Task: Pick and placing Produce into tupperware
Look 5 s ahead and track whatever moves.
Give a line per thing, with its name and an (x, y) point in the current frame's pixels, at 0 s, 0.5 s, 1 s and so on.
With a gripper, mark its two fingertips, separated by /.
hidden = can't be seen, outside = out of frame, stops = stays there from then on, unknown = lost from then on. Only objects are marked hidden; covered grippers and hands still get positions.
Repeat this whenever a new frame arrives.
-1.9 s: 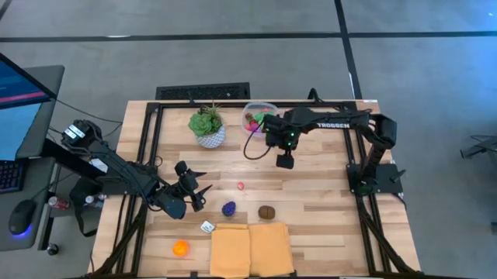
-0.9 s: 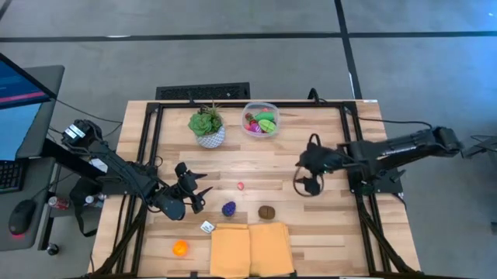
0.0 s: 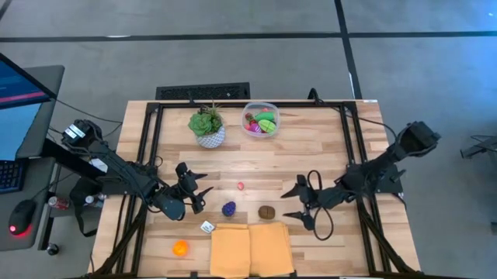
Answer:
robot's left gripper: (208, 175)/(213, 187) (216, 196)/(216, 209) (209, 223)/(205, 234) (199, 235)/(196, 246) (189, 242)/(189, 253) (181, 240)/(186, 250) (175, 243)/(182, 251) (173, 240)/(182, 254) (172, 238)/(182, 251) (176, 234)/(187, 247) (176, 234)/(188, 246)

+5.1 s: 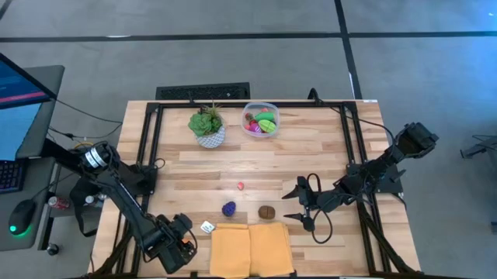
robot's left gripper: (176, 234)/(188, 246) (172, 238)/(185, 250) (172, 241)/(184, 253) (172, 245)/(183, 257) (170, 248)/(181, 261) (170, 248)/(181, 262) (173, 249)/(180, 259) (178, 244)/(185, 256) (180, 242)/(186, 254) (182, 236)/(187, 248) (191, 227)/(195, 239)

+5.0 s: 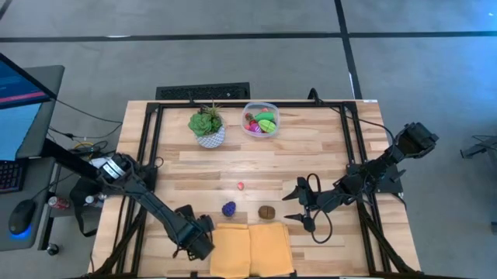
orange toy fruit: hidden (200, 210) (213, 196) (224, 182) (233, 171) (242, 155) (252, 140) hidden hidden (253, 105) (256, 108)
robot's left gripper: (191, 227)/(195, 239) (198, 205)/(201, 219) (216, 185)/(219, 199) (226, 170)/(230, 181) (235, 163)/(239, 174) (246, 151)/(249, 163) (257, 133)/(259, 146) (258, 114)/(261, 126) (257, 99)/(261, 111) stops

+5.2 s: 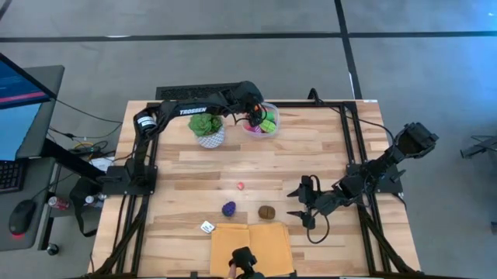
orange toy fruit: (256, 108) (257, 108) (259, 105) (260, 103) (258, 105) (257, 108) (256, 110) (255, 113) (255, 114) (255, 117) (255, 118)
robot's left gripper: (255, 100)/(260, 110) (257, 100)/(262, 110) (259, 99)/(264, 109) (263, 96)/(267, 107) (260, 98)/(265, 108) (258, 106)/(262, 116) (255, 113)/(259, 123) (256, 109)/(259, 118) (255, 111)/(259, 122) (256, 112)/(260, 124) (260, 127)/(260, 141)

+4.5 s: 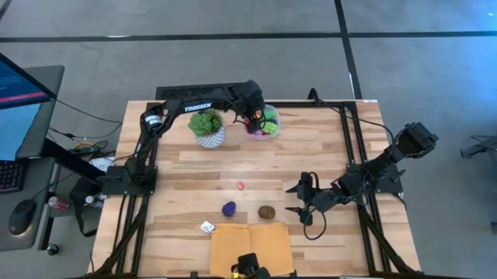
robot's left gripper: (256, 112)/(260, 124) (260, 127)/(260, 141) (254, 163)/(250, 178) (244, 181)/(239, 197) (231, 183)/(228, 201) (217, 190)/(221, 206) (206, 193)/(213, 208) (199, 188)/(207, 203) (201, 191)/(209, 206) stops
robot's right gripper: (285, 209)/(286, 192) (285, 209)/(286, 192) (286, 209)/(287, 192) (286, 210)/(287, 193) (287, 211)/(287, 195) (285, 212)/(285, 195) (280, 207)/(280, 190) (273, 193)/(276, 177) (276, 207)/(273, 191) (267, 218)/(264, 202) (266, 220)/(264, 205)

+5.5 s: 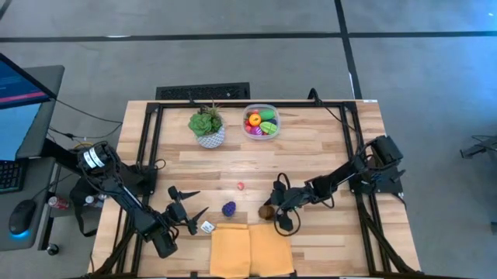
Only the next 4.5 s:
brown toy kiwi: (266, 212) (266, 212) (266, 212) (268, 199) (271, 181) (274, 164) (277, 139) (280, 119) (280, 113) (272, 111)
robot's right gripper: (266, 219)/(264, 205) (266, 219)/(264, 206) (266, 219)/(264, 206) (266, 218)/(264, 205) (269, 206)/(268, 192) (271, 173)/(273, 159) (274, 142)/(278, 129) (275, 123)/(281, 111) (275, 118)/(280, 107) (268, 115)/(272, 105)

